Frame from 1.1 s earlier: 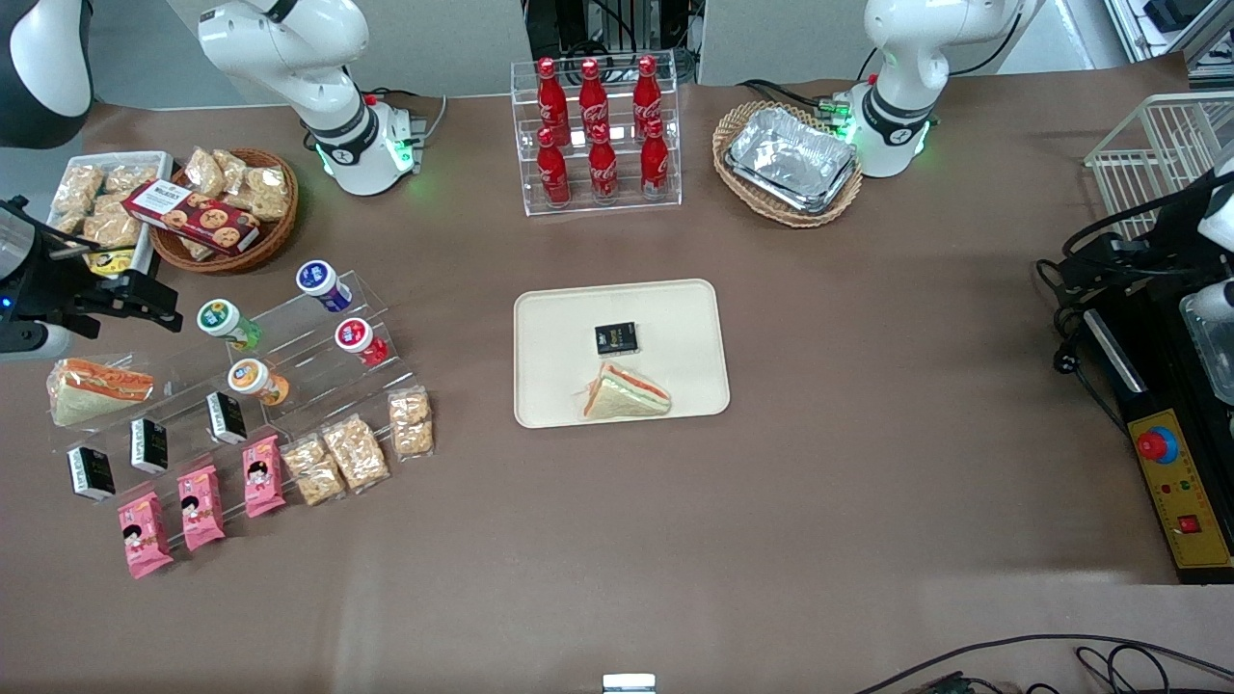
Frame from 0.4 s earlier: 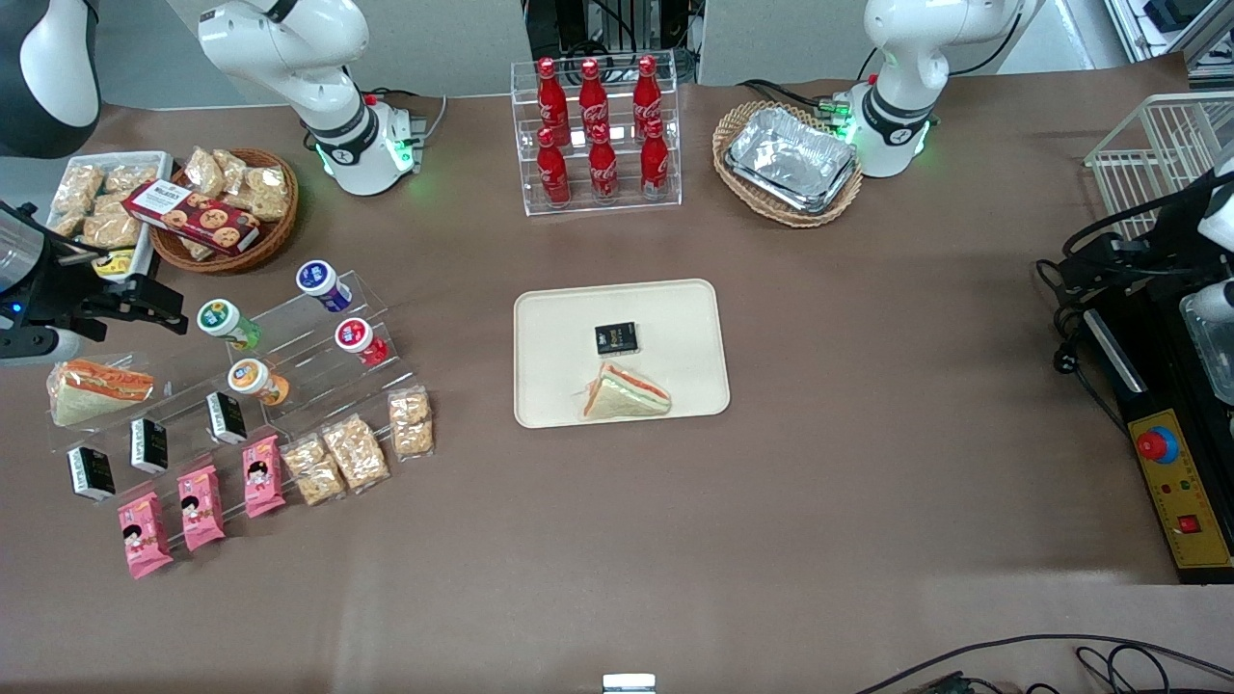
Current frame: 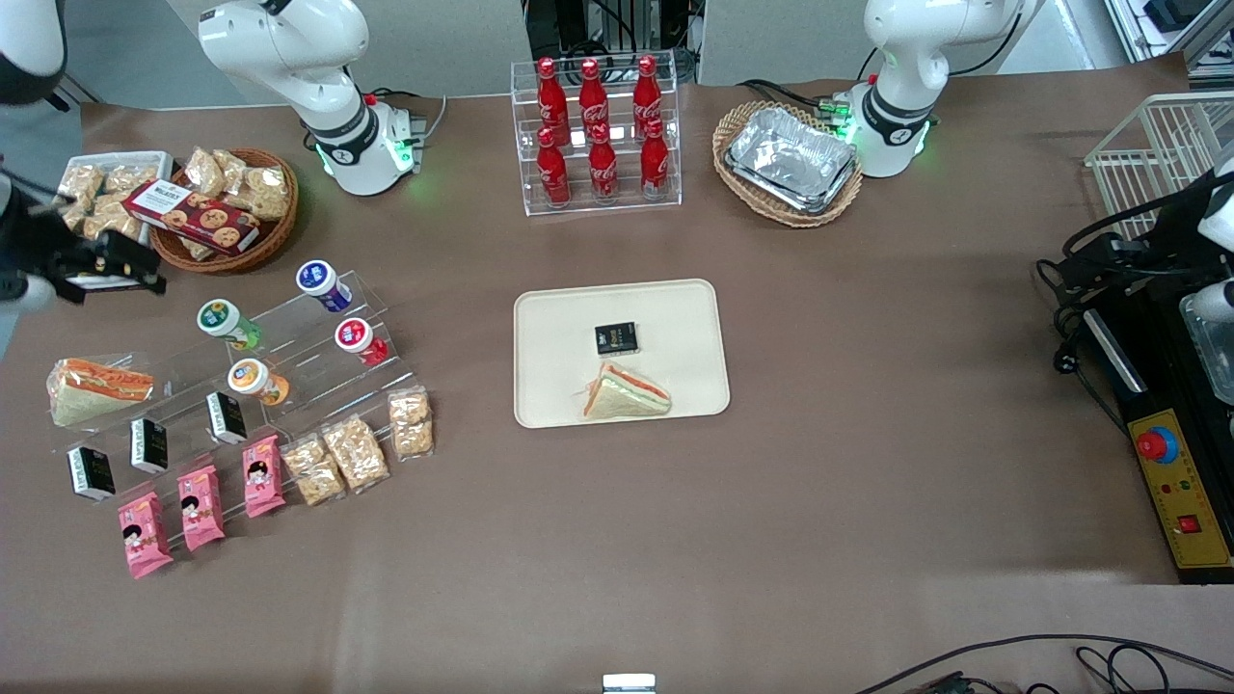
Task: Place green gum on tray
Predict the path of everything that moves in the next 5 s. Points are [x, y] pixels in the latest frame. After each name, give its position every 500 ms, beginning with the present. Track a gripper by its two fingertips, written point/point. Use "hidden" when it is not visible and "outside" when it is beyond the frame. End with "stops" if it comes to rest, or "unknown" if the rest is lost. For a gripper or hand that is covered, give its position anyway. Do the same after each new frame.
green gum bottle: [228, 322] [228, 322] [228, 322] [228, 322] [228, 322] [229, 322] [232, 323] [235, 324] [219, 320] [223, 284] [254, 245]
gripper: [90, 299]/[163, 291] [94, 218]/[162, 208] [111, 230]/[176, 221] [165, 280]/[224, 271] [186, 309]/[241, 302] [199, 316]/[253, 309] [207, 320]/[254, 314] [216, 322]/[249, 318] [202, 318]/[236, 313] [134, 264]/[174, 257] [199, 229]/[242, 225]

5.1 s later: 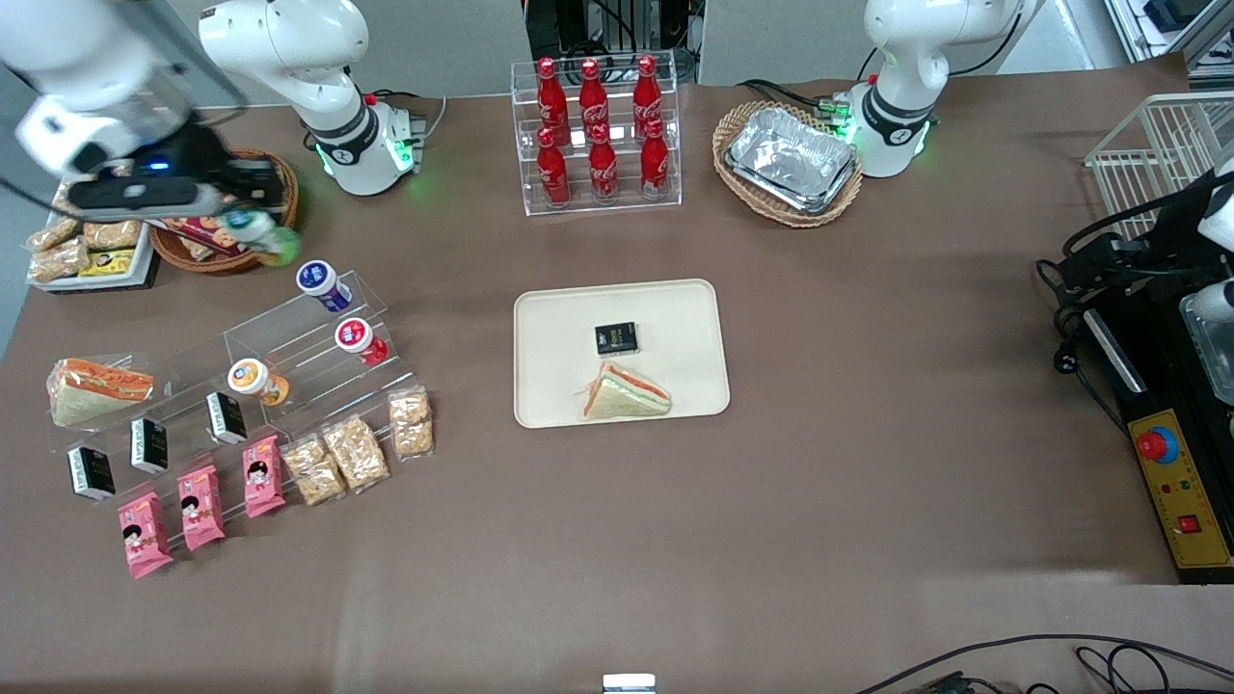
green gum bottle: [262, 235] [400, 251] [472, 268] [506, 286] [539, 304] [551, 313] stops
gripper: [238, 223]/[281, 220] [391, 226]/[431, 227] [484, 273]/[518, 276] [519, 289]/[550, 291] [530, 298]/[560, 300] [536, 307]/[565, 306] [530, 311]/[562, 310] [520, 311]/[567, 310] [488, 313]/[542, 314] [417, 298]/[482, 300] [201, 324]/[273, 318]

